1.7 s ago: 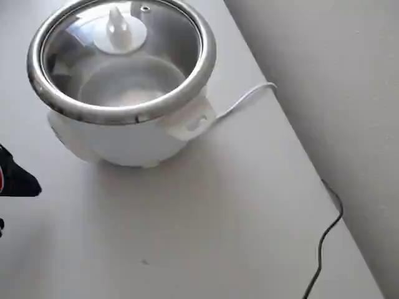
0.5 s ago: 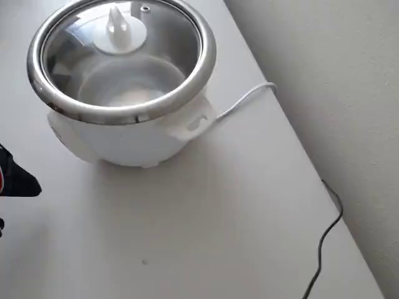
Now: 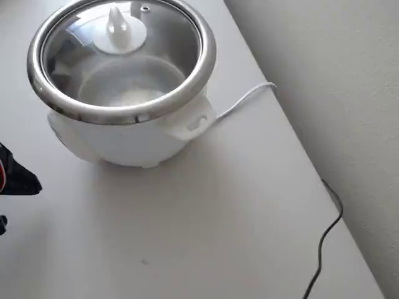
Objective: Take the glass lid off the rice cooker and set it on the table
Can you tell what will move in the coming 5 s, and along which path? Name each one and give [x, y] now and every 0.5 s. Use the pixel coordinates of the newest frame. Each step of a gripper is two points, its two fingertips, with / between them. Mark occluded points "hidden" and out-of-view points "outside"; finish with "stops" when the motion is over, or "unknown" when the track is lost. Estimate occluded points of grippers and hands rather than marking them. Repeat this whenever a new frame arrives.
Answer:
glass lid with white handle: [122, 50] [122, 50] [122, 50] [122, 50] [122, 50] [122, 50] [105, 40] [99, 65] [108, 143] [118, 222] [130, 252]
black robot gripper: [41, 188]/[38, 192] [39, 125]/[43, 137] [38, 62]/[48, 81] [36, 0]/[53, 26] [76, 0]/[92, 23] [117, 0]/[131, 21] [100, 0]/[104, 8] [96, 35]/[93, 35] [110, 121]/[106, 122] [125, 208]/[120, 209] [130, 236]/[124, 241]

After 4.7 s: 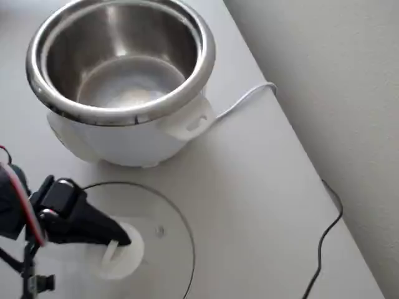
glass lid with white handle: [122, 254] [135, 251] [149, 248] [154, 247] stops
black robot gripper: [130, 242]/[125, 244] [130, 232]/[124, 238] [130, 222]/[122, 233] [106, 209]/[99, 219] [66, 194]/[62, 201] [42, 185]/[39, 189] stops

